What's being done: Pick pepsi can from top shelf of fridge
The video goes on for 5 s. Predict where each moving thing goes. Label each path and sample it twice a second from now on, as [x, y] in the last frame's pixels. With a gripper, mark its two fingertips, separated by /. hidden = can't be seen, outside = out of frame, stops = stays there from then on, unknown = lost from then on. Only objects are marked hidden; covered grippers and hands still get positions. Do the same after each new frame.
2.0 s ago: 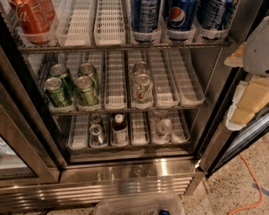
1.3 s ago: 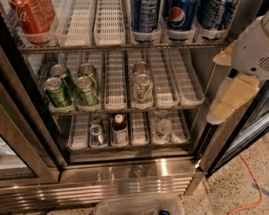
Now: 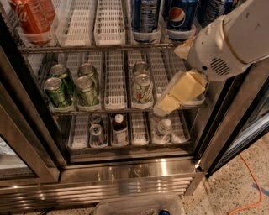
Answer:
robot gripper: [157, 113]/[175, 51] [153, 111]/[174, 52] [140, 106]/[171, 54] [131, 98]/[169, 52] [124, 86]/[169, 46] [120, 77]/[170, 38] [115, 70]/[167, 33] [109, 65]/[161, 30] [108, 62]/[162, 27] [110, 60]/[165, 25] [107, 57]/[164, 24]

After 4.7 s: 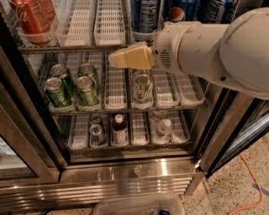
robot gripper: [110, 59]/[166, 24] [105, 55]/[164, 24] [100, 49]/[162, 22] [105, 48]/[165, 24] [110, 48]/[168, 25] [112, 45]/[169, 24] [110, 39]/[166, 20] [112, 41]/[164, 21] [116, 43]/[166, 24] [117, 40]/[166, 21] [116, 35]/[165, 17]

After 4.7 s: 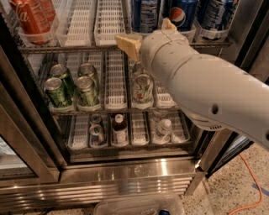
blue Pepsi can: [145, 19] [145, 19] [145, 19] [145, 19] [145, 19] [145, 19] [145, 19] [144, 18] [143, 17] [143, 16] [144, 11]
robot gripper: [116, 38]/[166, 19] [116, 33]/[165, 16] [116, 29]/[165, 14] [116, 26]/[164, 12] [113, 20]/[163, 8] [116, 19]/[162, 8] [118, 18]/[162, 9] [124, 18]/[160, 10] [127, 17]/[160, 10] [126, 17]/[160, 9] [127, 11]/[161, 6]

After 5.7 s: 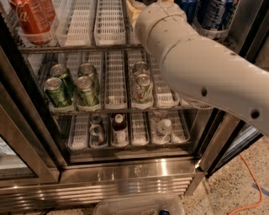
blue Pepsi can: [146, 2] [146, 4] [145, 5] [145, 8] [146, 10] [146, 9] [148, 7] [154, 15] [160, 23] [165, 29] [167, 31]
robot gripper: [129, 0]/[163, 0] [128, 3]/[163, 0] [128, 6]/[163, 0] [127, 10]/[164, 0] [127, 13]/[165, 0] [128, 14]/[166, 0] [129, 12]/[165, 0] [135, 22]/[166, 9] [142, 31]/[168, 18] [147, 39]/[170, 24] [149, 41]/[174, 26]

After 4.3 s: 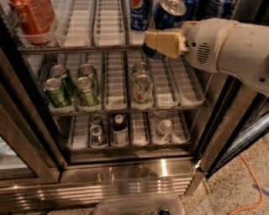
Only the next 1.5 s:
blue Pepsi can: [164, 29] [166, 31] [168, 33] [170, 34]
robot gripper: [146, 38]/[169, 24] [148, 40]/[172, 25] [151, 43]/[176, 27] [152, 45]/[178, 29]

